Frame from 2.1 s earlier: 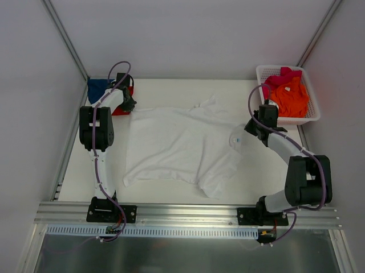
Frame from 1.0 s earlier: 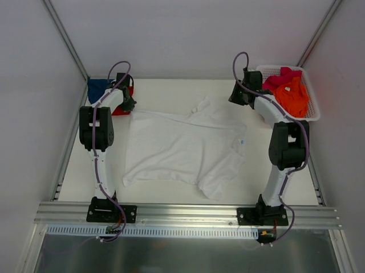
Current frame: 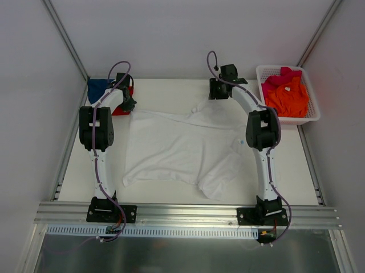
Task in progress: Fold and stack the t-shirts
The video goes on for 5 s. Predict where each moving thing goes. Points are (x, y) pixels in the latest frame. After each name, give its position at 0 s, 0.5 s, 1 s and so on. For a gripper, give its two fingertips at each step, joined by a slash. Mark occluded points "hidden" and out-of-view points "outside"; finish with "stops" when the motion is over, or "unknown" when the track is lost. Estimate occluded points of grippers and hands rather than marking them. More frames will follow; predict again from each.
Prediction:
robot's right gripper: (210, 99)/(217, 98) (206, 101)/(213, 99) (206, 96)/(213, 94) (206, 99)/(213, 97) (210, 98)/(217, 97) (210, 98)/(217, 98) (204, 98)/(211, 97) (205, 98)/(212, 97) (207, 101)/(214, 100) (206, 104)/(211, 104) (207, 104)/(207, 104)

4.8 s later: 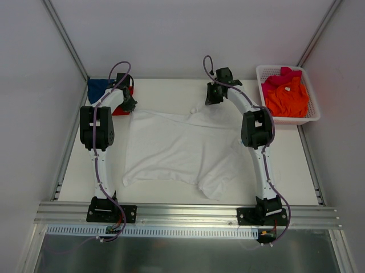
white t-shirt: (186, 147) (186, 147) (186, 144) (183, 140) (182, 141) (182, 148) (182, 153) stops
robot's left gripper: (131, 110)/(132, 110) (132, 110)/(132, 110) (131, 107)/(132, 107) (127, 93)/(127, 92) (122, 97)/(123, 96) (118, 110)/(119, 110) (122, 125)/(122, 124) (123, 133)/(123, 133) (117, 141)/(129, 134) (121, 134)/(134, 127) (122, 133)/(135, 126)
robot's right gripper: (207, 104)/(208, 104) (209, 104)/(209, 104) (214, 92)/(214, 92) (219, 83)/(219, 83) (222, 90)/(222, 90) (218, 110)/(218, 110) (217, 129)/(217, 129) (215, 141)/(215, 141) (213, 144)/(216, 143) (212, 136)/(216, 135) (207, 143)/(209, 143)

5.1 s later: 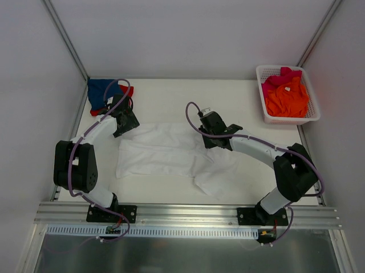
robot's left gripper: (122, 133)/(135, 126) (122, 134)/(135, 127) (122, 134)/(135, 128) (121, 152)/(134, 146) (116, 164)/(127, 157) (115, 181)/(124, 173) (113, 181)/(122, 173) (120, 174)/(122, 172) (121, 172)/(122, 172) stops
robot's right gripper: (207, 143)/(208, 143) (206, 151)/(206, 151) (206, 162)/(207, 162) (211, 161)/(214, 160) (213, 160)/(216, 159) (215, 156)/(218, 155) (217, 156)/(220, 155) (217, 157)/(220, 156) (221, 174)/(225, 173) (221, 188)/(226, 187) (223, 197)/(231, 194)

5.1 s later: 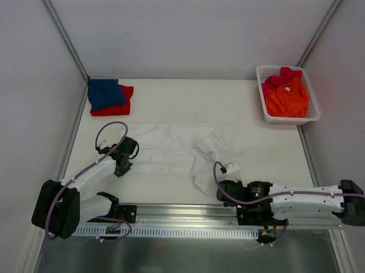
white t-shirt: (182, 154) (182, 154) (182, 154) (182, 154) (183, 153) (183, 150) (181, 146) (180, 142) (179, 139) stops
robot's left gripper: (122, 171)/(122, 171) (122, 171)/(122, 171) (122, 171)/(122, 171) (122, 170)/(122, 170) (122, 169)/(122, 169) (124, 154)/(125, 153) (119, 149)/(119, 148) (115, 146)/(115, 146) (118, 134)/(118, 134) (121, 132)/(122, 132) (123, 130)/(123, 130)
robot's right gripper: (223, 197)/(232, 195) (215, 193)/(223, 190) (214, 197)/(222, 193) (215, 195)/(217, 195) (219, 195)/(219, 195) (220, 177)/(220, 177) (234, 156)/(234, 156) (237, 143)/(237, 143) (234, 130)/(234, 130) (231, 125)/(231, 125) (229, 125)/(229, 125)

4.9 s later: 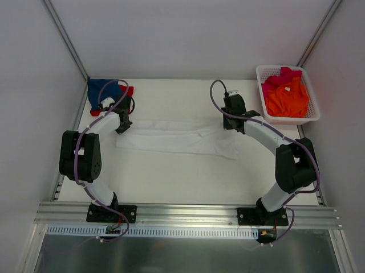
robot's left gripper: (122, 130)/(122, 130) (120, 132)/(127, 127) (115, 127)/(128, 119) (118, 129)/(131, 120) (129, 134)/(141, 127) (127, 137)/(141, 131) (127, 135)/(142, 131) (129, 133)/(145, 131) (131, 144)/(147, 143) (135, 144)/(150, 143) (136, 150)/(151, 146)
robot's right gripper: (229, 124)/(229, 124) (227, 125)/(230, 125) (226, 119)/(231, 119) (214, 127)/(219, 127) (211, 143)/(215, 142) (207, 149)/(213, 148) (206, 150)/(212, 149) (206, 150)/(212, 149) (205, 151)/(211, 150) (206, 150)/(212, 150) (207, 138)/(214, 138)

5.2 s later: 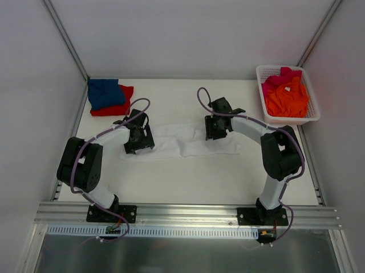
white t-shirt: (180, 141) (181, 143) (182, 141) (189, 138) (192, 138) (191, 134) (201, 133) (202, 141) (200, 142) (189, 143) (188, 144)
robot's left gripper: (136, 152)/(151, 148) (136, 152)/(151, 148) (138, 154)/(153, 149) (147, 159)/(161, 152) (151, 161)/(165, 153) (162, 163)/(176, 156) (187, 169)/(202, 163) (209, 184)/(224, 179) (209, 184)/(225, 179) (188, 178)/(208, 177) (171, 155)/(192, 152)
robot's right gripper: (207, 139)/(213, 138) (212, 147)/(221, 145) (211, 145)/(220, 142) (208, 130)/(217, 128) (207, 130)/(216, 129) (205, 121)/(213, 119) (203, 116)/(212, 114) (194, 110)/(202, 110) (190, 111)/(198, 110) (192, 109)/(201, 107) (203, 100)/(214, 98)

